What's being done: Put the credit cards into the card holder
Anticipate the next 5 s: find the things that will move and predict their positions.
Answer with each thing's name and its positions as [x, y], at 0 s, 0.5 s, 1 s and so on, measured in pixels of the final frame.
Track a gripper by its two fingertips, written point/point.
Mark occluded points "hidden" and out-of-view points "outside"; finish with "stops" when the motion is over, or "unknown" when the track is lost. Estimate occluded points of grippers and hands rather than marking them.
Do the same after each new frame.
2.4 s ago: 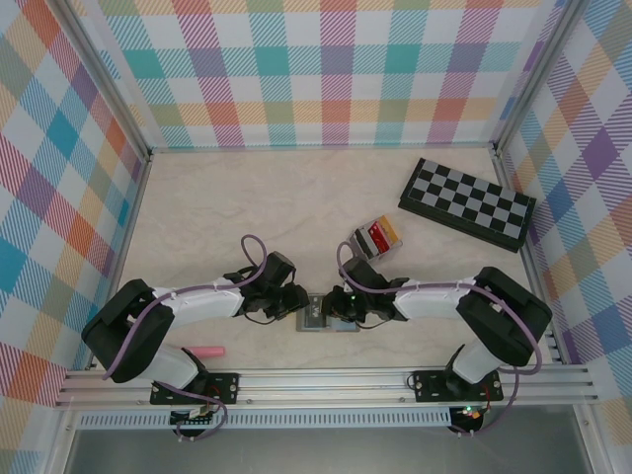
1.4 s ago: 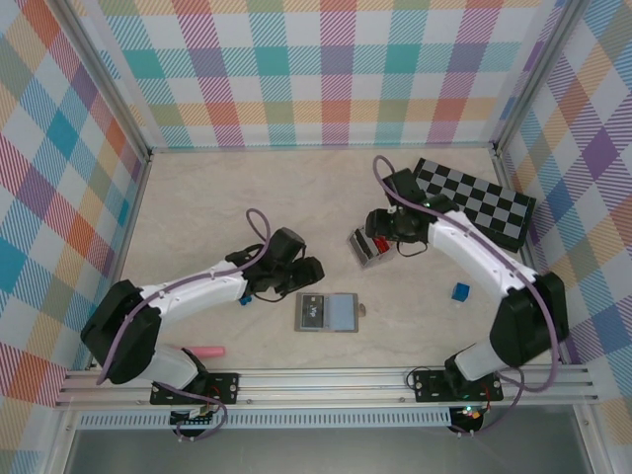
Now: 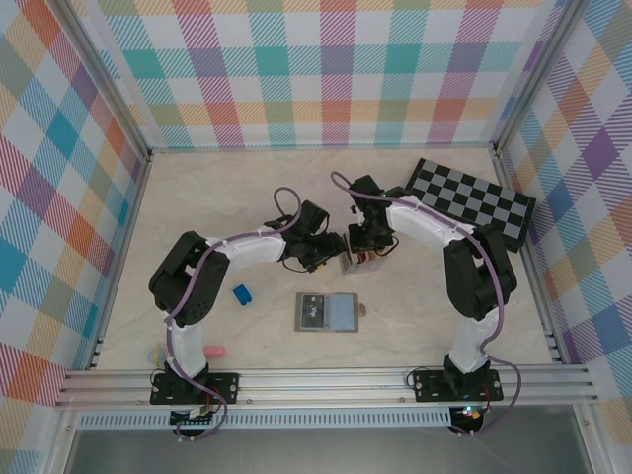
robot's right gripper: [357, 250]/[365, 249] [358, 250]/[370, 249] [359, 247]/[371, 243] [363, 247]/[372, 244] [363, 246]/[374, 242] [364, 249]/[374, 245] [367, 245]/[373, 242] [368, 244]/[373, 242] stops

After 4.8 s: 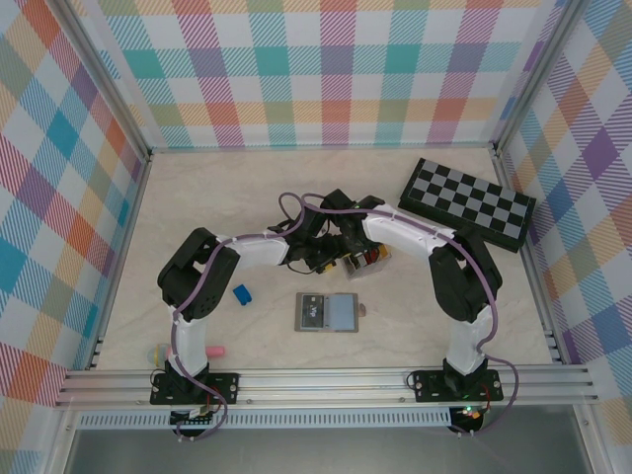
red credit card: [366, 255] [367, 253] [365, 246] [352, 233] [342, 228] [329, 253] [320, 290] [321, 307] [326, 310] [331, 311] [335, 312]
robot's left gripper: [335, 264]/[349, 255] [335, 264]/[349, 254] [331, 256]/[348, 244] [330, 244]/[340, 230] [334, 231]/[336, 228] [324, 242]/[324, 242] [312, 302]/[312, 302] [316, 306]/[316, 306] [323, 311]/[323, 311] [325, 314]/[328, 313] [333, 315]/[341, 313]
robot's right gripper: [372, 241]/[372, 241] [370, 241]/[370, 241] [373, 234]/[373, 234] [358, 230]/[358, 230] [351, 224]/[351, 224] [350, 238]/[354, 241] [339, 298]/[345, 299] [351, 305]/[356, 306] [354, 309]/[358, 310] stops

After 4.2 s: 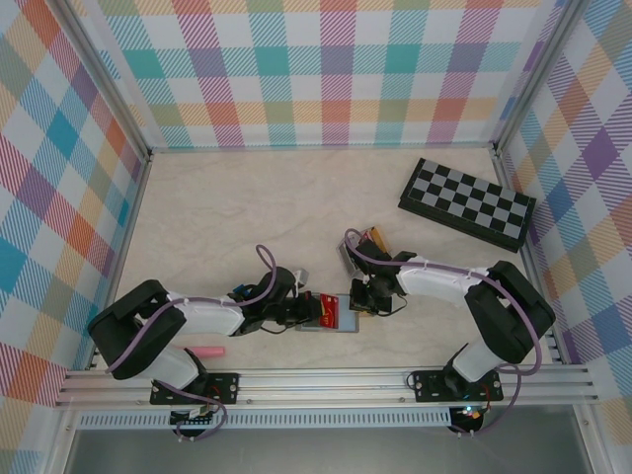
clear plastic card box: [364, 251] [364, 251] [364, 251] [364, 251] [364, 252] [364, 253] [366, 254] [370, 253] [373, 252] [378, 250] [383, 248]
black credit card: hidden hidden hidden hidden hidden [357, 257] [358, 257] [360, 256] [362, 254] [359, 250] [349, 244]
robot's left gripper: [323, 312]/[324, 312] [327, 314]/[333, 313] [335, 315]/[345, 314] [320, 314]/[336, 312] [318, 297]/[337, 293] [306, 275]/[325, 263] [304, 274]/[324, 261] [304, 273]/[324, 260] [304, 273]/[324, 260] [304, 273]/[324, 260] [305, 268]/[323, 254]
robot's right gripper: [354, 309]/[358, 310] [354, 309]/[357, 310] [354, 309]/[357, 310] [357, 307]/[361, 308] [362, 260]/[372, 262] [353, 247]/[365, 245] [350, 251]/[361, 246] [356, 247]/[366, 242] [361, 245]/[368, 241] [365, 240]/[366, 239] [361, 240]/[361, 240]

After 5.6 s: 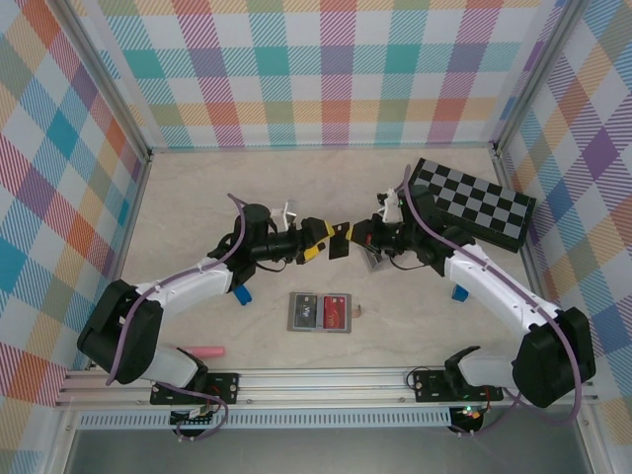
black credit card: [339, 241] [332, 238] [332, 237] [347, 258] [350, 287] [352, 306] stops
robot's left gripper: [324, 245]/[333, 233] [330, 238]/[331, 237] [331, 237]/[331, 237] [296, 276]/[313, 263] [280, 305]/[302, 293] [285, 311]/[307, 301] stops
robot's right gripper: [348, 236]/[348, 236] [342, 235]/[343, 235] [338, 234]/[339, 236] [349, 263]/[350, 263] [354, 302]/[354, 302] [355, 302]/[356, 303] [354, 302]/[354, 302] [343, 296]/[344, 296] [353, 299]/[354, 299] stops

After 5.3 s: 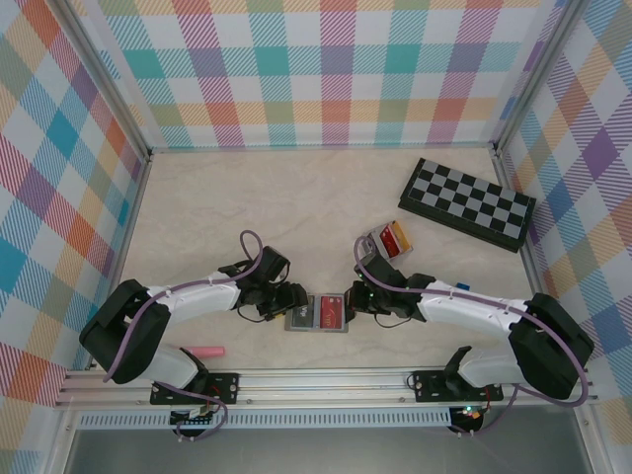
red credit card: [331, 312] [328, 310] [323, 308] hidden hidden hidden [310, 311] stops
black credit card: [350, 305] [341, 299] [333, 296] [331, 296] [331, 296] [331, 296] [331, 297] [340, 297] [344, 290] [335, 286] [327, 285]
robot's left gripper: [287, 312]/[304, 305] [287, 312]/[305, 305] [287, 304]/[307, 296] [289, 298]/[310, 290] [308, 306]/[329, 304] [306, 313]/[326, 313] [303, 314]/[320, 314] [297, 311]/[319, 311] [298, 303]/[325, 304] [300, 296]/[318, 286] [313, 277]/[320, 265]
robot's right gripper: [352, 300]/[353, 300] [346, 296]/[347, 296] [334, 290]/[335, 290] [334, 292]/[335, 292] [334, 292]/[335, 292] [334, 292]/[335, 292] [334, 292]/[335, 292] [338, 293]/[339, 293] [353, 283]/[354, 283] [335, 285]/[336, 285] [337, 270]/[337, 270]

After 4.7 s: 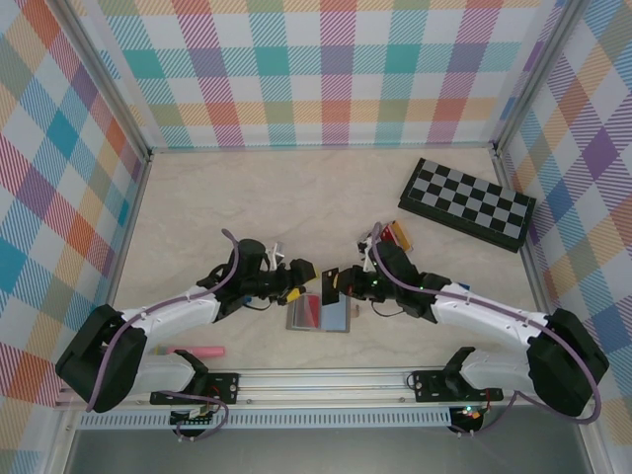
black credit card: [330, 286] [325, 284] [320, 283] [316, 291] [314, 307] [316, 311] [321, 310] [326, 311] [330, 312] [334, 314] [336, 314]
robot's left gripper: [304, 288]/[318, 275] [315, 275]/[322, 265] [319, 267]/[319, 267] [310, 294]/[310, 294] [310, 305]/[310, 305] [313, 311]/[313, 311] [317, 310]/[317, 310] [322, 312]/[330, 311] [317, 313]/[327, 312] [324, 317]/[338, 319] [322, 317]/[340, 318]
robot's right gripper: [335, 282]/[336, 282] [335, 265]/[335, 265] [333, 266]/[335, 268] [335, 298]/[342, 301] [345, 306]/[351, 308] stops

